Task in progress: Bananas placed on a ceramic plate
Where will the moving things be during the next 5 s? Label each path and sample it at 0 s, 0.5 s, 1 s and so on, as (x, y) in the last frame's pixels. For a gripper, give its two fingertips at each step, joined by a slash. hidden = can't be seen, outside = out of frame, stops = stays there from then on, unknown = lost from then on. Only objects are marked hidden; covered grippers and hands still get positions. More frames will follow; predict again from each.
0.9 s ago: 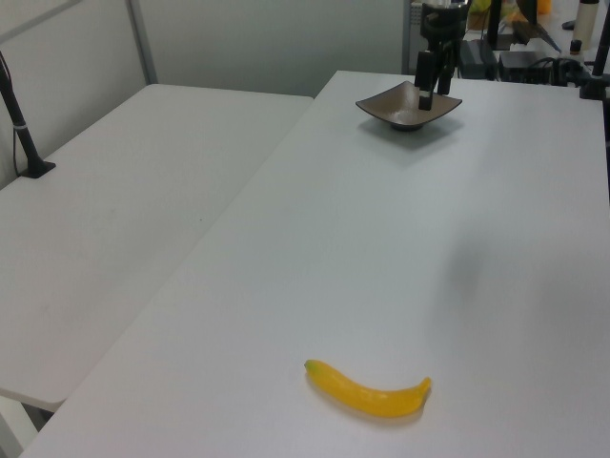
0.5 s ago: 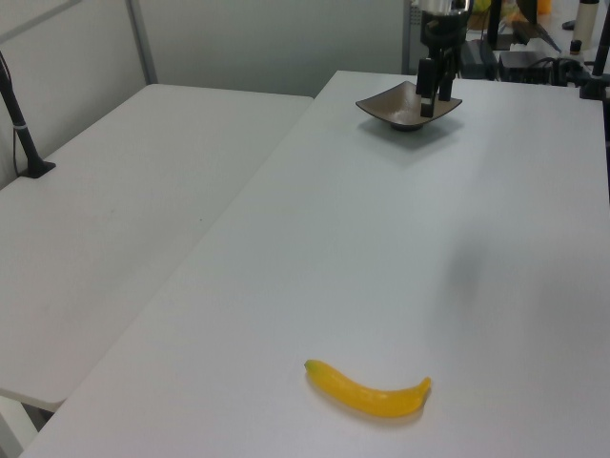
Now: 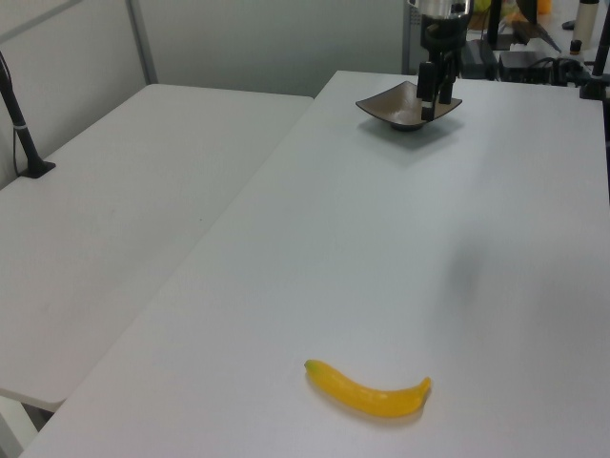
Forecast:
yellow banana: (368, 395) (368, 395) (368, 395) (368, 395) (368, 395) (368, 395) (368, 395) (364, 395) (357, 382) (356, 332) (372, 258)
gripper: (444, 105)/(428, 121) (429, 136)/(413, 153) (396, 173)/(378, 189) (383, 230)/(365, 249) (386, 298)/(369, 322) (375, 352)/(356, 381) (371, 388)/(357, 419) (364, 401)/(359, 413) (354, 391)/(349, 402) (358, 340)/(355, 351) (390, 254)/(390, 265)

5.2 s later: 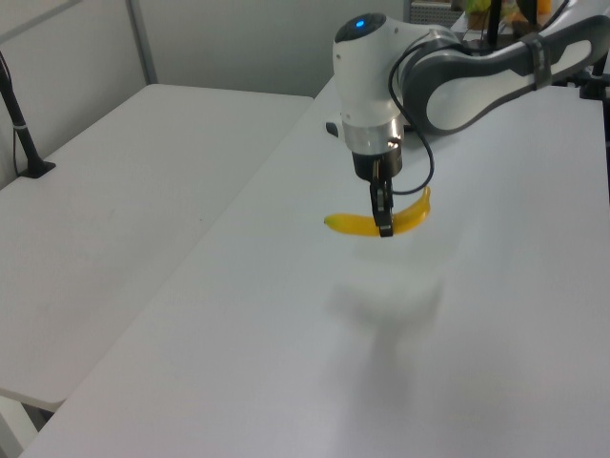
yellow banana: (380, 221) (378, 171) (385, 138) (398, 109) (405, 85) (405, 93) (401, 110) stops
gripper: (387, 223)/(387, 233) (383, 177)/(382, 186) (389, 144)/(387, 153) (400, 113)/(395, 120) (405, 88)/(399, 93) (415, 80)/(406, 86) (417, 76)/(396, 89) (416, 118)/(399, 130) (418, 139)/(402, 156) (438, 109)/(426, 126) (448, 97)/(437, 117)

